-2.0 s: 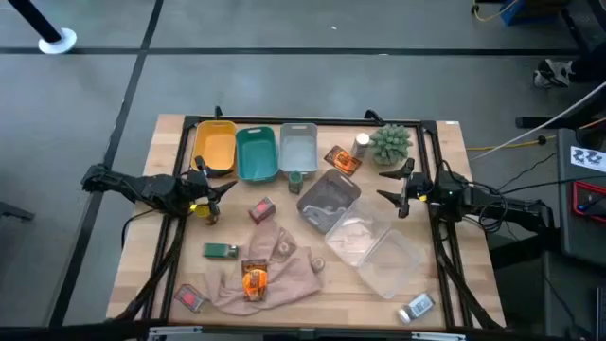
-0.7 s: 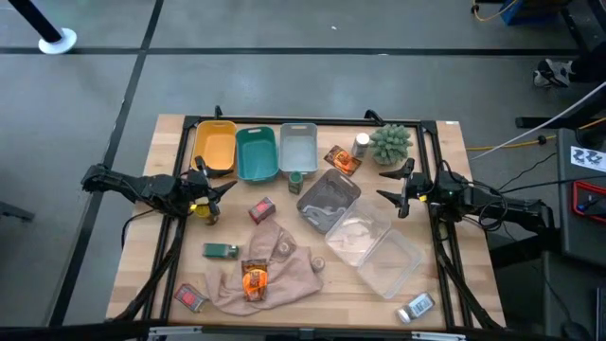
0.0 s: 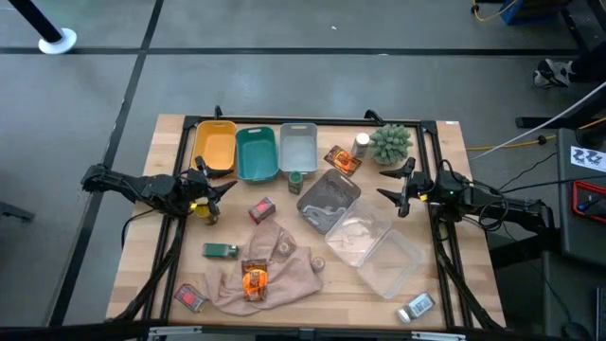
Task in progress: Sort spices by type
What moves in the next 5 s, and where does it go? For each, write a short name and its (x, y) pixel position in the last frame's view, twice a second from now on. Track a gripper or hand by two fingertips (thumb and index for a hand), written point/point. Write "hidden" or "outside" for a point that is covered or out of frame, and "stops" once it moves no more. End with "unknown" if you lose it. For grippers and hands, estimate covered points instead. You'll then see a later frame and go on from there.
robot's left gripper: (234, 172)/(237, 181) (236, 172)/(238, 181) (239, 175)/(242, 184) (221, 183)/(224, 190) (212, 192)/(217, 198) (204, 191)/(214, 199) (201, 202)/(212, 213) (198, 202)/(209, 214) (197, 204)/(207, 216) (196, 205)/(207, 217) (203, 205)/(213, 217)

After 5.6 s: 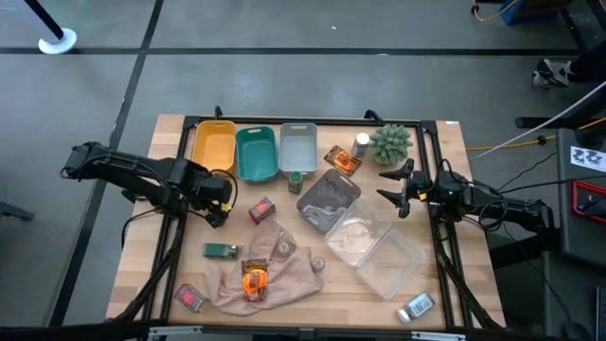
yellow-capped spice jar: (206, 213) (206, 213) (206, 213) hidden (220, 183) (219, 160) stops
robot's left gripper: (208, 204)/(219, 216) (209, 207)/(219, 218) (212, 209)/(219, 218) (220, 206)/(228, 213) (230, 171)/(239, 179) (218, 141)/(228, 148) (218, 152)/(227, 158) (219, 154)/(230, 162) (219, 153)/(229, 162) (216, 152)/(226, 162) (214, 146)/(225, 155)

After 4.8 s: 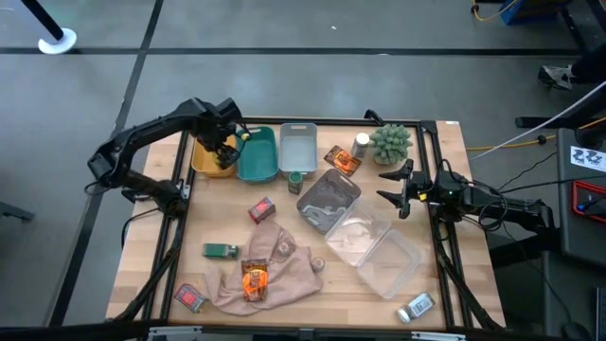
robot's left gripper: (215, 149)/(226, 158) (219, 142)/(231, 151) (259, 143)/(266, 155) (284, 161)/(285, 176) (291, 170)/(291, 184) (298, 172)/(297, 187) (300, 174)/(299, 187) (300, 174)/(300, 185) (301, 160)/(301, 171) (284, 145)/(286, 156) (273, 150)/(276, 160)

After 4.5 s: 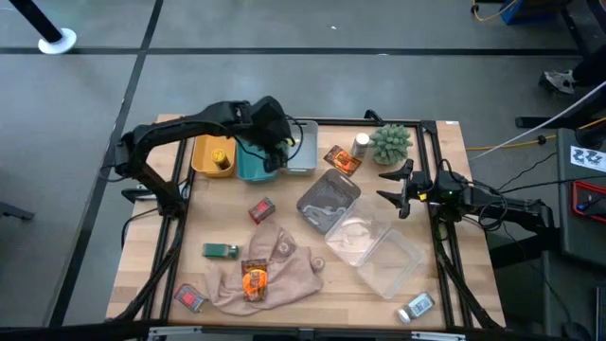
robot's left gripper: (284, 145)/(286, 156) (273, 150)/(276, 160) (272, 150)/(276, 159) (268, 155)/(273, 165) (268, 155)/(272, 165) (269, 151)/(273, 162) (263, 133)/(268, 144) (255, 133)/(260, 144) (253, 139)/(258, 150) stops
robot's right gripper: (376, 192)/(378, 176) (376, 192)/(378, 176) (376, 192)/(378, 176) (376, 192)/(378, 176) (376, 192)/(378, 176) (376, 189)/(379, 174) (380, 174)/(386, 160) (373, 148)/(384, 137) (358, 133)/(368, 123) (355, 135)/(366, 125) (356, 139)/(366, 130)

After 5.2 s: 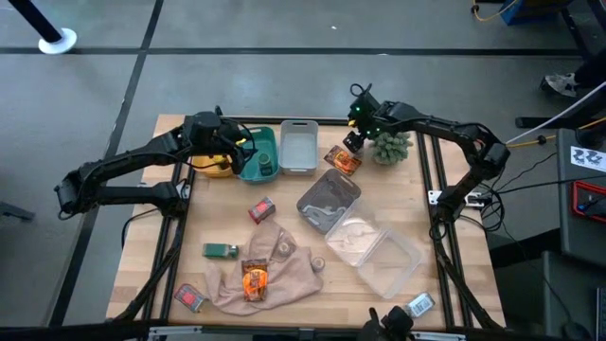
human hand: outside outside outside outside outside (390, 338)/(401, 327) (394, 339)/(406, 329) (392, 339)/(403, 330) (379, 339)/(388, 328) (369, 338)/(378, 325) (366, 338)/(375, 323)
robot's right gripper: (353, 140)/(363, 131) (357, 138)/(367, 128) (357, 138)/(368, 128) (356, 139)/(365, 128) (362, 148)/(365, 134) (359, 150)/(361, 136) (361, 152)/(363, 139) (362, 154)/(365, 140) (361, 158)/(356, 145) stops

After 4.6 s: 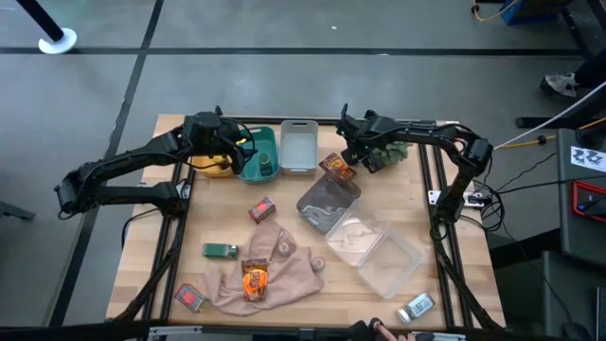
white spice jar with silver cap: (358, 156) (357, 157) (355, 156) (342, 145) (317, 127) (301, 117) (290, 113) (283, 122) stops
human hand: (369, 338)/(378, 325) (366, 338)/(375, 323) (364, 337)/(373, 322) (353, 338)/(363, 325) (331, 339)/(342, 330) outside outside outside outside outside outside
robot's left gripper: (252, 140)/(258, 151) (252, 141)/(257, 152) (251, 142)/(257, 152) (252, 140)/(258, 151) (257, 129)/(263, 141) (269, 137)/(272, 150) (283, 124)/(288, 138) (288, 125)/(292, 140) (288, 124)/(292, 137) (288, 124)/(292, 137) (287, 133)/(290, 145)
robot's right gripper: (363, 159)/(355, 147) (361, 159)/(353, 148) (361, 158)/(355, 149) (348, 148)/(343, 138) (310, 133)/(309, 120) (300, 124)/(298, 110) (288, 125)/(287, 110) (282, 131)/(279, 117) (281, 131)/(279, 116) (282, 131)/(279, 114) (295, 121)/(295, 102)

